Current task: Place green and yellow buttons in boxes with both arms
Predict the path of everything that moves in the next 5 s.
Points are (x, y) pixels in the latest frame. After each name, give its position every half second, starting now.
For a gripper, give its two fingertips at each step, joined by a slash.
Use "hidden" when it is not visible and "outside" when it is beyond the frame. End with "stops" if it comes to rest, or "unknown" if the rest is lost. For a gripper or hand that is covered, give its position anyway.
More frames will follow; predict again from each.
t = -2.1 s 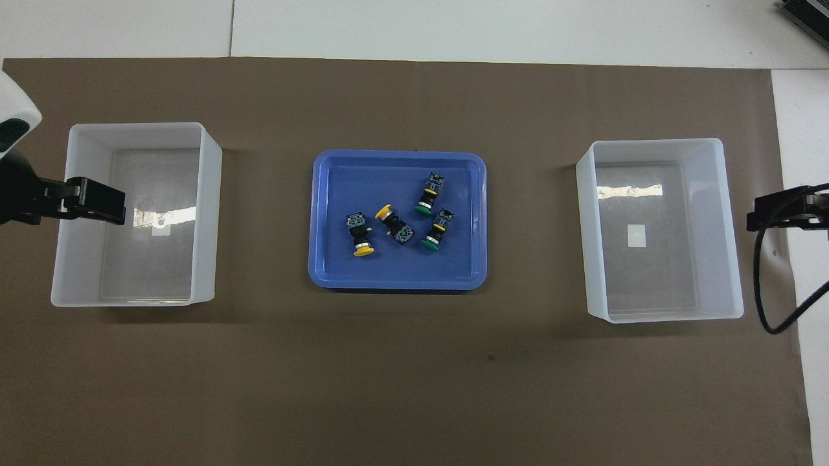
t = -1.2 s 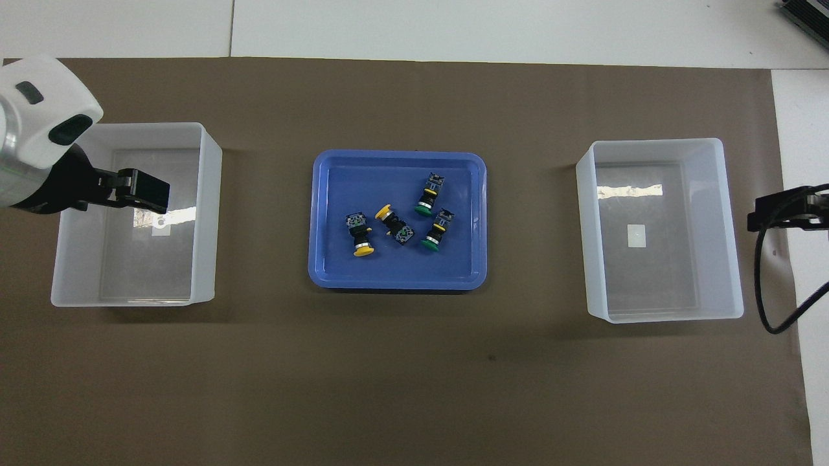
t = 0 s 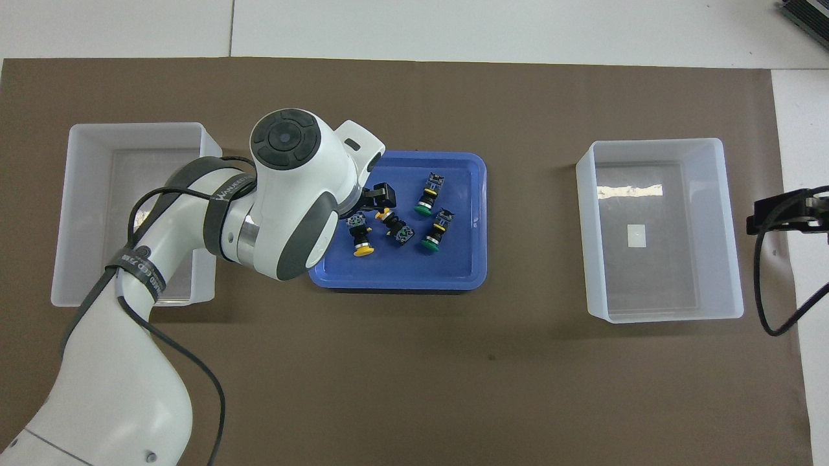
yellow push button: (360, 234) (360, 234) (360, 234) (360, 234) (356, 228) (314, 178) (220, 159) (131, 149) (136, 171) (159, 185) (166, 191)
robot's left gripper: (378, 204)/(329, 212) (378, 225)/(333, 231) (379, 229)/(342, 235) (372, 231)/(350, 235) (371, 226)/(350, 230) (333, 174)/(308, 181) (238, 153)/(212, 158) (143, 148)/(117, 148) (154, 173)/(131, 171) (176, 186)/(153, 184) (181, 190)/(160, 188)
robot's right gripper: outside/(754, 225) outside/(759, 225) outside/(759, 225) outside/(757, 228) outside/(756, 229) (779, 214)/(709, 208) (590, 202)/(534, 197) (490, 220)/(441, 216) (470, 232)/(424, 232) (468, 234)/(424, 235) (455, 239)/(428, 240)

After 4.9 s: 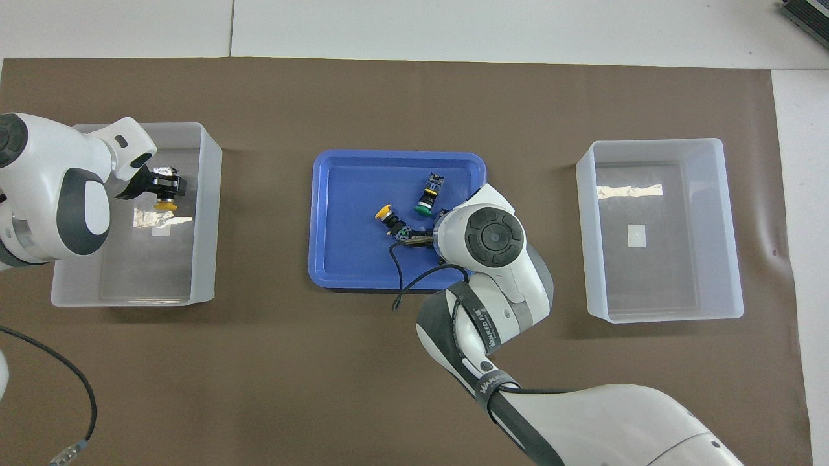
green push button: (438, 229) (440, 233) (477, 236) (607, 211) (672, 214) (658, 227) (654, 237) stops
robot's left gripper: (180, 188)/(158, 186) (182, 191)/(161, 189) (185, 188)/(152, 185) (169, 153)/(134, 148) (207, 149)/(172, 147) (284, 156)/(248, 160) (358, 176)/(326, 190) (391, 197)/(365, 216) (405, 212)/(381, 232) (408, 219)/(384, 238) (410, 222)/(390, 239)
robot's right gripper: (460, 237)/(425, 238) (449, 247)/(434, 246) (487, 247)/(469, 245) (615, 218)/(596, 215) (687, 226)/(669, 224) (657, 235)/(641, 233) (676, 229)/(633, 223) (729, 204)/(674, 199) (818, 215)/(747, 207) outside/(762, 219) outside/(765, 221)

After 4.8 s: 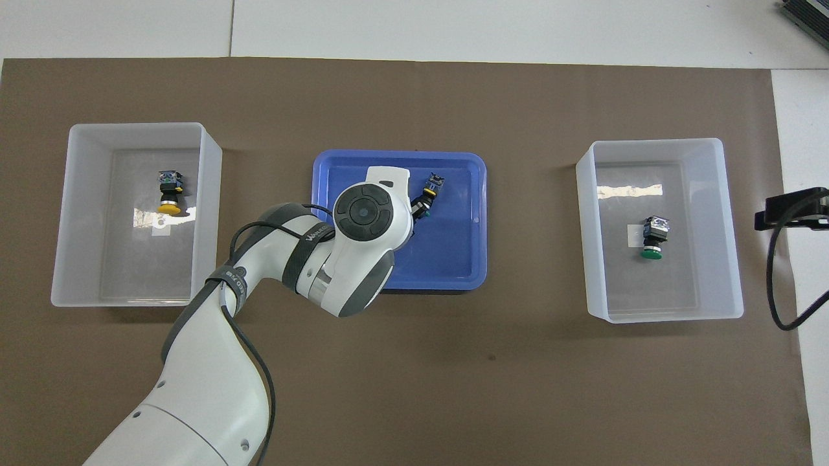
yellow push button: hidden hidden hidden (324, 170) (250, 155) (165, 146) (121, 162) (115, 186) (123, 193) (131, 197) (135, 198)
green push button: (429, 194) (429, 194) (429, 194) (429, 194) (429, 194) (429, 194) (429, 194) (429, 194) (429, 194) (431, 191) (504, 190)
robot's left gripper: (409, 220)/(387, 239) (408, 225)/(394, 238) (402, 220)/(387, 232) (372, 187)/(354, 199) (268, 159)/(246, 166) (164, 152)/(140, 153) (133, 176)/(110, 174) (124, 201)/(103, 199) (135, 206)/(114, 205) (141, 205)/(121, 204) (147, 203)/(110, 202)
robot's right gripper: outside/(762, 221) outside/(766, 222) outside/(764, 224) (811, 227)/(738, 217) (649, 196)/(588, 182) (526, 187)/(479, 165) (457, 201)/(415, 182) (459, 199)/(417, 183) (454, 200)/(416, 187) (442, 200)/(428, 197) (483, 176)/(466, 172)

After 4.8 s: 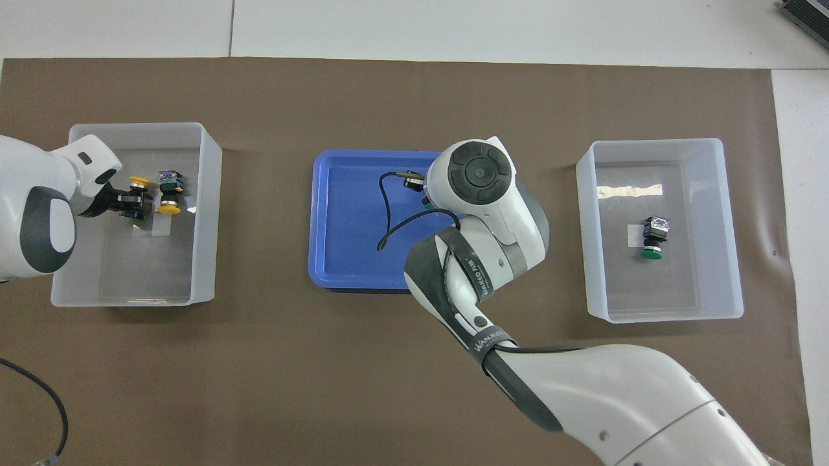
green push button: (433, 188) (578, 193) (699, 202) (658, 238) (637, 242) stops
robot's left gripper: (145, 205)/(116, 204) (142, 195)/(103, 194) (135, 169)/(88, 164) (135, 174)/(78, 169) (134, 218)/(69, 213) (130, 215)/(61, 210) (98, 210)/(20, 205) (104, 203)/(28, 197) (110, 201)/(35, 191) stops
robot's right gripper: (448, 193)/(433, 190) (579, 165)/(560, 163) (712, 207)/(694, 209) (663, 239)/(647, 240) (663, 237)/(629, 239) (707, 210)/(657, 211) (765, 210)/(703, 204) outside/(767, 218) outside/(769, 228) outside/(765, 230) outside/(761, 233)

